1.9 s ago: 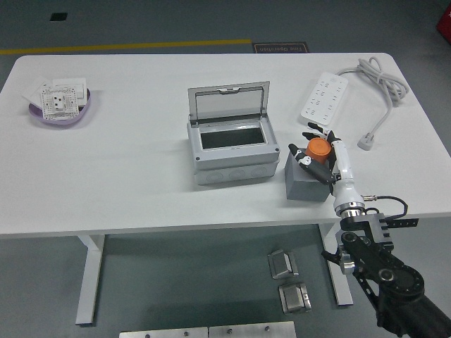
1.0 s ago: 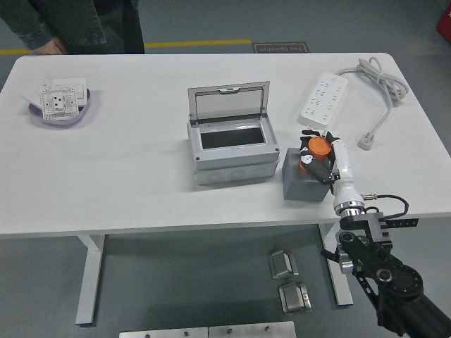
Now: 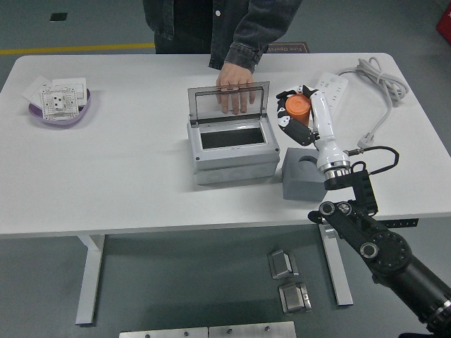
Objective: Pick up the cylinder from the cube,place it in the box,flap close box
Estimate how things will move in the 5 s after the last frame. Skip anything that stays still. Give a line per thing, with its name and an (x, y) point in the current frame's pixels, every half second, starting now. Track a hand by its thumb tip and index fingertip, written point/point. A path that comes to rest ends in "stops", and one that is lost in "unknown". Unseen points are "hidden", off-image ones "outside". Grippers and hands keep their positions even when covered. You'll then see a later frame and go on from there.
orange cylinder: (298, 113) (242, 115) (235, 123) (233, 127) (231, 127) (228, 129) (226, 137) hidden hidden hidden hidden
white and black robot hand: (281, 110)/(278, 103) (221, 117)/(216, 106) (216, 127)/(211, 116) (215, 134)/(209, 126) (212, 136)/(204, 123) (209, 139)/(197, 121) (204, 145)/(194, 119) (206, 137)/(202, 99) (216, 78)/(219, 40) (214, 94)/(218, 61) (208, 100)/(210, 66)
human hand on the right: (219, 102)/(225, 112) (218, 88)/(225, 103) (220, 84)/(225, 99) (221, 83)/(225, 102) (221, 82)/(225, 103) (221, 81)/(225, 103) (221, 81)/(225, 107) (221, 81)/(225, 111) stops

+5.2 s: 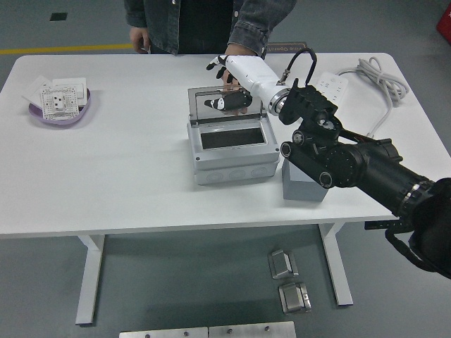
transparent hinged box lid: (228, 103) (229, 103) (229, 103) (231, 108) (232, 110) (232, 111) (232, 113) (233, 124) (233, 132) stops
white and black robot hand: (206, 103)/(207, 68) (214, 94)/(218, 61) (224, 94)/(229, 64) (224, 88)/(231, 58) (222, 89)/(230, 59) (211, 105)/(218, 74) (215, 122)/(221, 90) (221, 134)/(228, 103) (245, 129)/(255, 101) (311, 102)/(327, 83) (385, 53)/(404, 35)
human hand on the left: (147, 49)/(144, 54) (153, 46)/(151, 50) (154, 45)/(152, 50) (153, 46)/(151, 51) (153, 46)/(151, 51) (152, 46)/(150, 51) (152, 46)/(150, 51) (148, 40)/(146, 45) (109, 23)/(107, 27) (23, 11)/(21, 17) outside
human hand on the right: (223, 82)/(226, 113) (223, 82)/(225, 113) (223, 82)/(225, 113) (223, 82)/(225, 108) (223, 82)/(225, 108) (224, 83)/(225, 108) (224, 84)/(225, 111) (223, 83)/(225, 112) (186, 78)/(190, 103) (41, 56)/(51, 67) outside

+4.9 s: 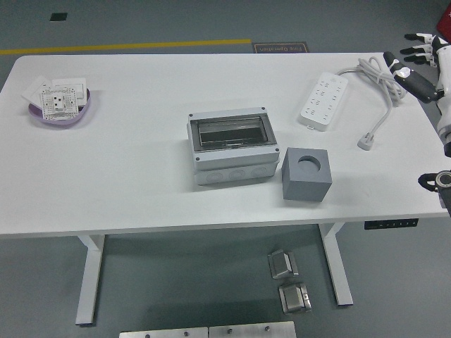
white and black robot hand: (386, 54)/(405, 37) (382, 46)/(398, 31) (361, 55)/(382, 34) (342, 71)/(362, 47) (348, 71)/(368, 50) (383, 54)/(405, 39) (403, 48)/(427, 32) (402, 66)/(424, 54) (398, 67)/(424, 55) (397, 67)/(424, 57) (402, 67)/(426, 60)

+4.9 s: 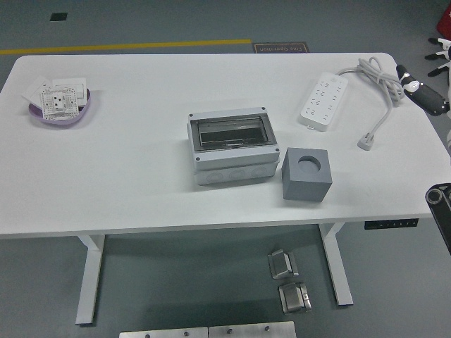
orange cylinder: hidden hidden hidden hidden hidden hidden hidden (228, 131) (313, 156) stops
transparent hinged box lid: (233, 132) (233, 132) (233, 132) (233, 132) (233, 128) (230, 107) (228, 102) stops
white and black robot hand: (400, 67)/(426, 58) (412, 66)/(426, 67) (419, 69)/(420, 75) (420, 75)/(414, 86) (416, 80)/(408, 92) (418, 77)/(407, 87) (416, 81)/(404, 89) (412, 83)/(399, 92) (412, 82)/(402, 92) (404, 94)/(393, 105) (366, 112)/(365, 113)
human hand on the left: outside outside outside (111, 21)/(118, 36) (150, 26)/(155, 37) (162, 10)/(169, 17) (157, 5)/(166, 11) (156, 8)/(164, 15) (145, 8)/(152, 14) outside outside
human hand on the right: outside outside outside outside (242, 106)/(249, 123) (250, 106)/(241, 111) (259, 140)/(219, 151) (243, 131)/(223, 136) (319, 146)/(326, 164) (183, 72)/(189, 81) outside

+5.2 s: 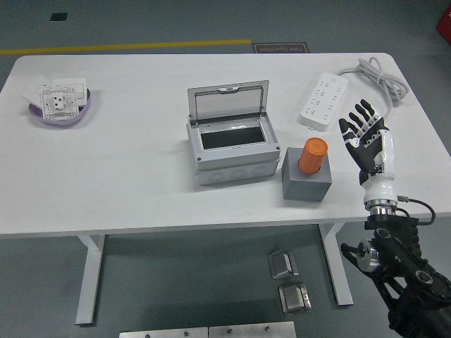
orange cylinder: (313, 156) (313, 156) (313, 156) (313, 156) (313, 156) (313, 156) (311, 152) (296, 130) (244, 113) (231, 120) (231, 124)
white and black robot hand: (342, 121)/(350, 115) (322, 128)/(334, 127) (306, 135)/(317, 134) (295, 140)/(310, 129) (288, 145)/(300, 130) (291, 148)/(299, 136) (297, 147)/(295, 137) (281, 128)/(277, 121) (228, 120)/(221, 112) (214, 129)/(207, 120) (214, 133)/(205, 124)

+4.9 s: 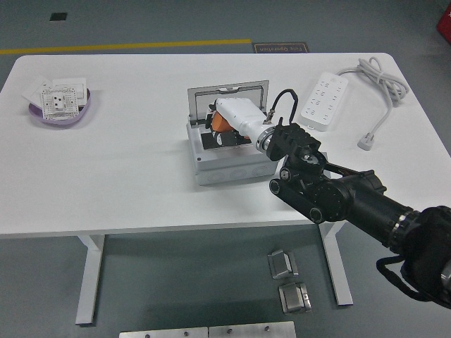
orange cylinder: (230, 124) (232, 125) hidden (228, 144) (228, 144) (228, 144) (228, 144) (228, 150) stops
transparent hinged box lid: (228, 102) (228, 102) (228, 102) (228, 102) (228, 102) (228, 102) (231, 111) (232, 120) (233, 130) (233, 138) (233, 138)
white and black robot hand: (214, 133)/(206, 127) (215, 135)/(202, 112) (210, 144)/(202, 101) (219, 115)/(217, 66) (208, 84)/(211, 33) (215, 113)/(219, 73) (216, 134)/(217, 92) (216, 151)/(214, 108) (222, 155)/(220, 114) (246, 137)/(251, 95) (285, 106)/(302, 62)
human hand on the left: outside outside outside outside outside outside outside (68, 10)/(70, 15) (106, 18)/(107, 25) (74, 14)/(75, 21) (23, 11)/(24, 19)
human hand on the right: outside outside outside outside outside outside (81, 12)/(90, 19) (213, 103)/(221, 113) (214, 104)/(222, 118) (144, 83)/(152, 97) (4, 44)/(9, 56)

